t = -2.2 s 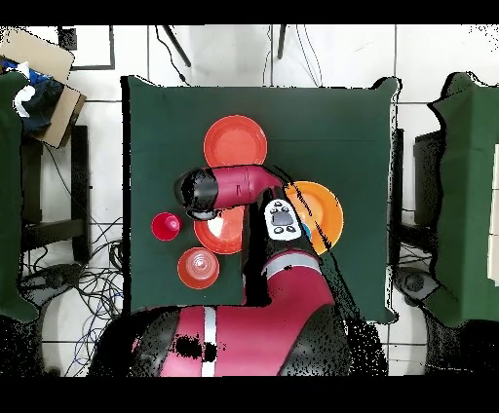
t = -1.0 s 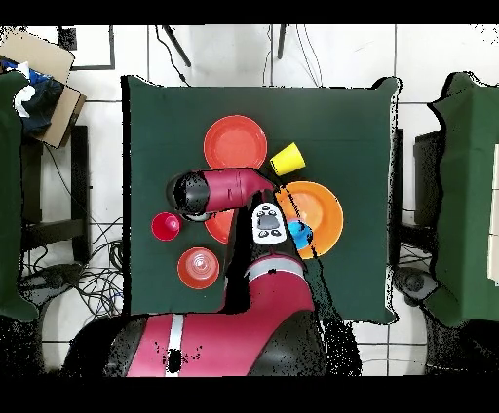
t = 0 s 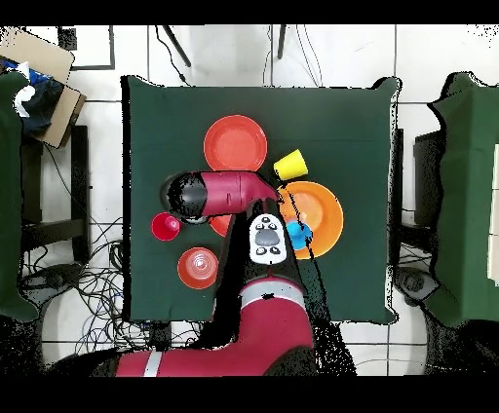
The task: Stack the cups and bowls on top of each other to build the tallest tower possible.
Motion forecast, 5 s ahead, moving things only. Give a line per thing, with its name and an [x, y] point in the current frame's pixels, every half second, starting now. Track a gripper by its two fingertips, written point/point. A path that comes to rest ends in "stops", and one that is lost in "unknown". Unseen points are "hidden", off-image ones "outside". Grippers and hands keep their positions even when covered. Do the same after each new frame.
red plate: [239, 209] [236, 207] [233, 205] [229, 206] [225, 208] [224, 209] [238, 207] [254, 213] [265, 221] [273, 224] [281, 223]
gripper: [209, 194]/[209, 194] [205, 195]/[205, 195] [201, 192]/[201, 192] [198, 197]/[198, 197] [193, 196]/[193, 196] [190, 197]/[190, 197] [203, 194]/[203, 194] [230, 198]/[230, 198] [246, 208]/[246, 208] [251, 211]/[251, 211] [260, 208]/[260, 208]

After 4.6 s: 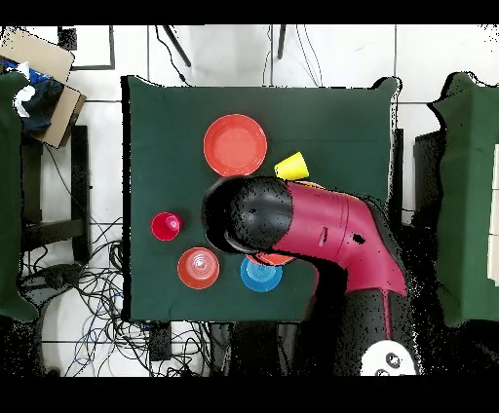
red plate: [274, 224] [282, 222] [286, 219] [287, 217] [288, 218] [291, 222] [296, 224] [300, 226] [304, 227] [306, 226] [302, 224]
gripper: [254, 210]/[254, 210] [262, 207]/[262, 207] [265, 206]/[265, 206] [264, 204]/[264, 204] [265, 205]/[265, 205] [271, 211]/[271, 211] [278, 212]/[278, 212] [282, 214]/[282, 214] [286, 216]/[286, 216] [287, 214]/[287, 214] [277, 212]/[277, 212]

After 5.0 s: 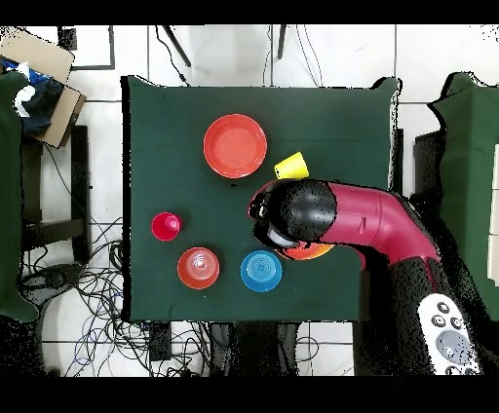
red plate: [302, 224] [299, 225] [298, 228] [290, 235] [282, 237] stops
gripper: [279, 212]/[279, 212] [271, 214]/[271, 214] [268, 217]/[268, 217] [262, 215]/[268, 218] [259, 213]/[275, 219] [259, 214]/[276, 219] [259, 212]/[275, 217] [254, 207]/[271, 212] [242, 193]/[260, 198] [222, 182]/[239, 185] [216, 176]/[232, 179]

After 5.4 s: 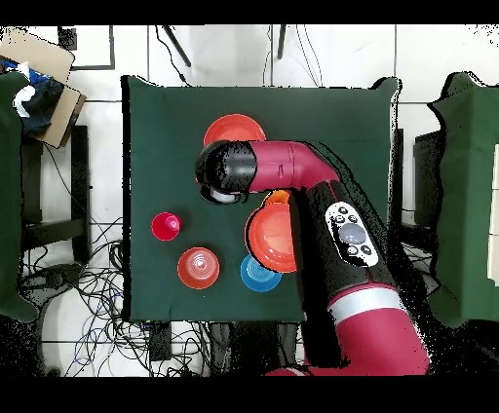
gripper: [215, 175]/[231, 178] [217, 169]/[233, 172] [220, 168]/[238, 172] [230, 180]/[248, 185] [239, 193]/[256, 199] [248, 198]/[265, 204] [254, 199]/[271, 205] [257, 203]/[273, 209] [260, 206]/[276, 212] [264, 206]/[279, 212] [264, 205]/[280, 211]

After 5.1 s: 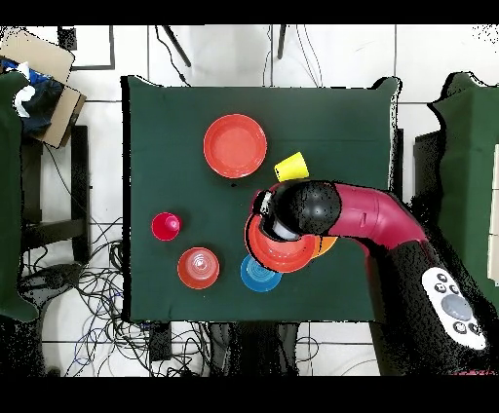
gripper: [265, 205]/[281, 211] [271, 206]/[286, 213] [277, 209]/[292, 215] [283, 211]/[298, 217] [280, 213]/[295, 219] [276, 217]/[291, 223] [279, 220]/[294, 226] [280, 221]/[295, 227] [281, 220]/[296, 226] [287, 220]/[302, 227] [287, 221]/[302, 227]

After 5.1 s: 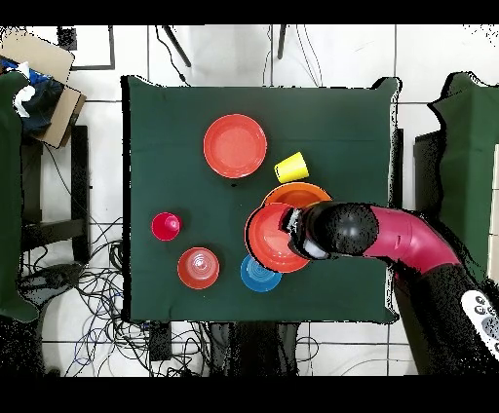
red plate: [281, 237] [281, 237] [281, 237] [282, 237] [285, 239] [288, 239] [288, 240] [289, 240] [292, 243] [295, 246] [296, 247]
gripper: [286, 221]/[300, 228] [284, 222]/[299, 228] [283, 224]/[297, 230] [285, 224]/[299, 230] [299, 222]/[313, 229] [304, 219]/[319, 226] [303, 220]/[318, 227] [303, 221]/[319, 227] [308, 224]/[323, 230] [311, 225]/[327, 231] [318, 223]/[334, 229]

